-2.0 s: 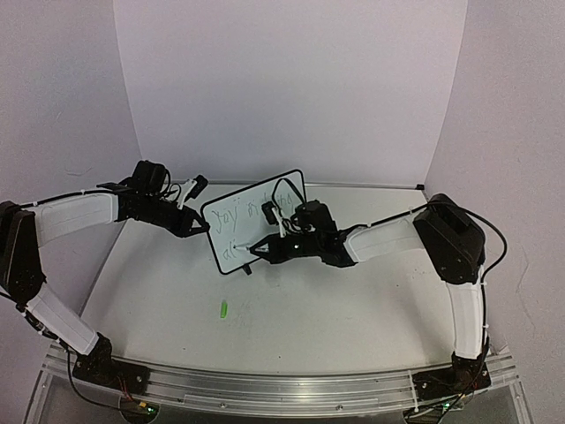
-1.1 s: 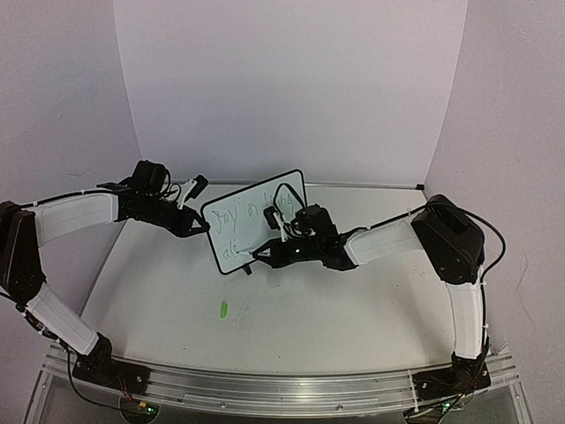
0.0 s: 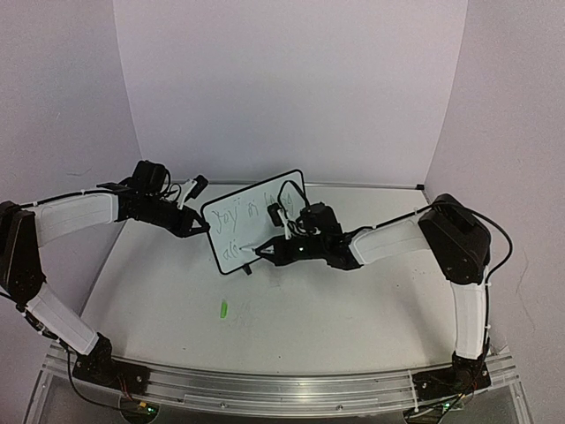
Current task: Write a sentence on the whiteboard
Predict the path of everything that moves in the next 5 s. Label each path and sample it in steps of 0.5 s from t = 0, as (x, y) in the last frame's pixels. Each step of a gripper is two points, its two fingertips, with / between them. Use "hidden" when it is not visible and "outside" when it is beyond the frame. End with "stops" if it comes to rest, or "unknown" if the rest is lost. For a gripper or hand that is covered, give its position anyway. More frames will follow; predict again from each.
white marker pen: (260, 250) (260, 246) (261, 247) (263, 250) (264, 250) (265, 246) (268, 241) (270, 239) stops
right gripper: (254, 252)/(255, 248) (253, 248)/(254, 245) (255, 249)/(256, 246) (257, 252)/(258, 248) (258, 252)/(259, 248) (259, 248)/(260, 244) (262, 243)/(262, 239) (264, 241)/(265, 237) stops

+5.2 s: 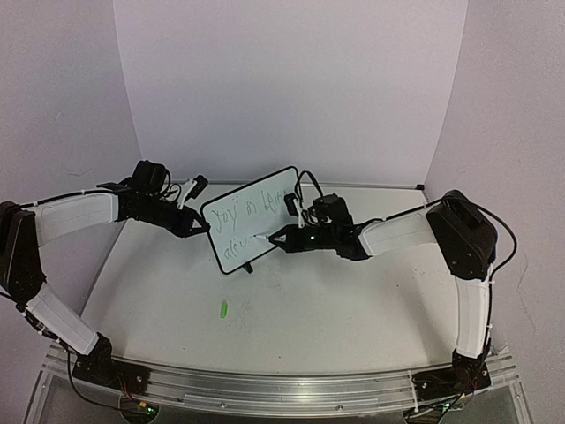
white marker pen: (274, 238) (274, 236) (271, 233) (269, 238) (270, 240) (272, 242) (279, 242) (285, 242) (281, 236) stops

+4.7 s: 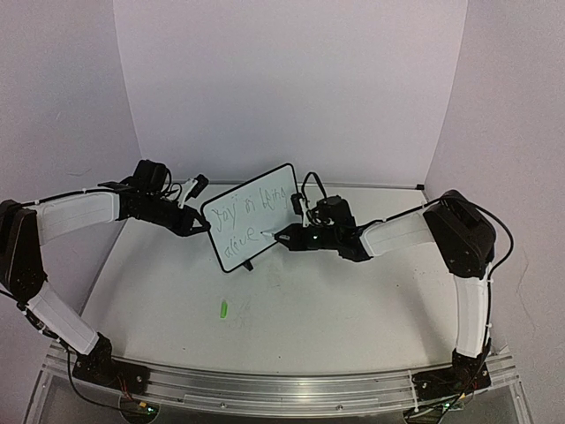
white marker pen: (280, 237) (280, 235) (280, 235) (287, 238) (306, 230) (320, 228) (325, 233) (322, 238) (320, 243) stops
left gripper: (210, 228)/(210, 224) (210, 228)/(210, 224) (210, 228)/(210, 224) (210, 228)/(210, 224) (207, 225)/(207, 220) (200, 238)/(199, 233) (201, 271)/(200, 268) (216, 298)/(215, 294) (224, 305)/(223, 301) (233, 310)/(232, 306) (246, 308)/(245, 304)
right gripper: (273, 238)/(274, 234) (273, 236)/(274, 232) (273, 236)/(274, 232) (279, 238)/(280, 235) (296, 231)/(297, 226) (311, 228)/(312, 224) (316, 233)/(317, 229) (313, 238)/(315, 235) (312, 243)/(313, 239) stops

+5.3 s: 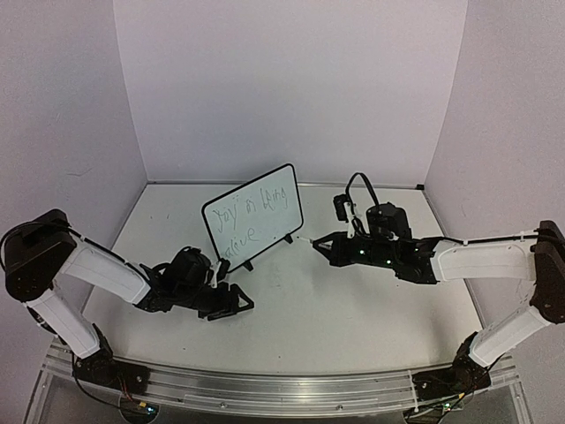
left gripper: (253, 307)/(252, 303) (260, 298)/(259, 294) (258, 302)/(258, 297) (254, 309)/(255, 303) (249, 310)/(251, 305) (245, 313)/(248, 307) (243, 315)/(245, 309) (239, 316)/(242, 310) stops

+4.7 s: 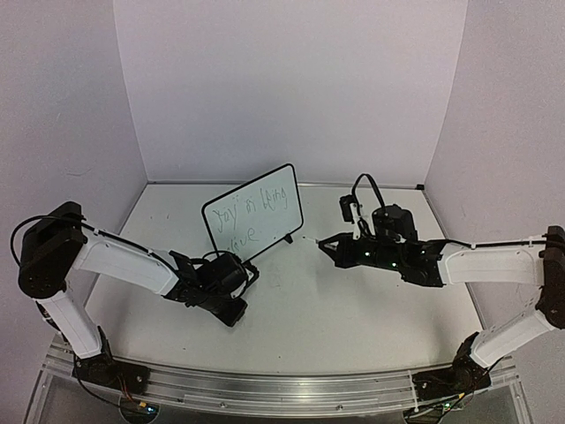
white marker pen: (326, 245) (327, 248) (325, 258) (306, 283) (296, 295) (294, 300) (291, 303) (289, 306) (288, 306) (286, 309) (285, 310)
green marker cap: hidden hidden hidden (245, 311) (254, 314) (257, 320) (258, 319) (259, 319) (260, 320) (263, 320) (265, 321)
left gripper: (237, 318)/(242, 313) (236, 318)/(240, 313) (236, 316)/(237, 312) (244, 315)/(244, 310) (252, 319)/(251, 314) (256, 324)/(254, 320) (257, 324)/(255, 319) (258, 324)/(256, 319) (258, 324)/(257, 320) (261, 324)/(260, 320) (263, 325)/(262, 321)
right gripper: (318, 245)/(319, 241) (319, 248)/(320, 244) (317, 259)/(317, 255) (302, 286)/(301, 282) (294, 298)/(293, 295) (294, 302)/(292, 299) (291, 305)/(289, 301) (289, 308)/(288, 303) (289, 308)/(286, 304) (287, 311)/(284, 307) (285, 313)/(283, 309)

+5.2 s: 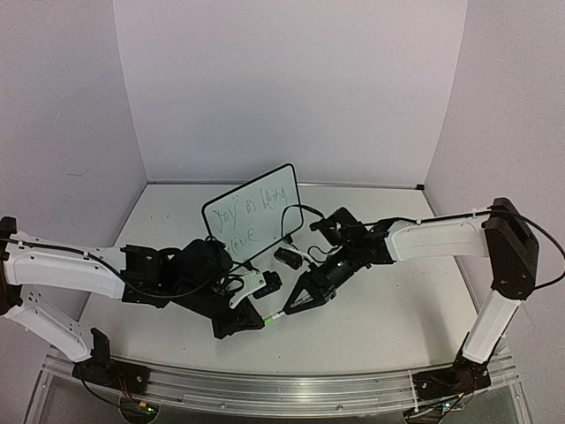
white marker pen: (285, 311) (287, 314) (289, 317) (289, 311) (289, 310) (288, 311) (287, 313) (284, 309) (325, 260) (315, 272) (309, 279)
green marker cap: (266, 322) (267, 325) (269, 328) (270, 322) (271, 321) (271, 322) (271, 322) (265, 322) (304, 264) (296, 269) (291, 272)
left gripper: (264, 326)/(263, 322) (265, 329)/(264, 325) (267, 333)/(266, 328) (267, 327)/(266, 323) (268, 326)/(267, 322) (269, 327)/(268, 323) (270, 329)/(268, 323) (272, 322)/(270, 313) (246, 264)/(244, 258) (214, 260)/(211, 254) (197, 258)/(193, 253)
right gripper: (285, 314)/(283, 309) (286, 317)/(284, 312) (288, 320)/(285, 316) (288, 315)/(286, 311) (288, 314)/(285, 310) (287, 316)/(284, 311) (287, 317)/(284, 313) (284, 315)/(281, 310) (318, 262)/(317, 259) (314, 264)/(313, 259) (312, 265)/(311, 260)

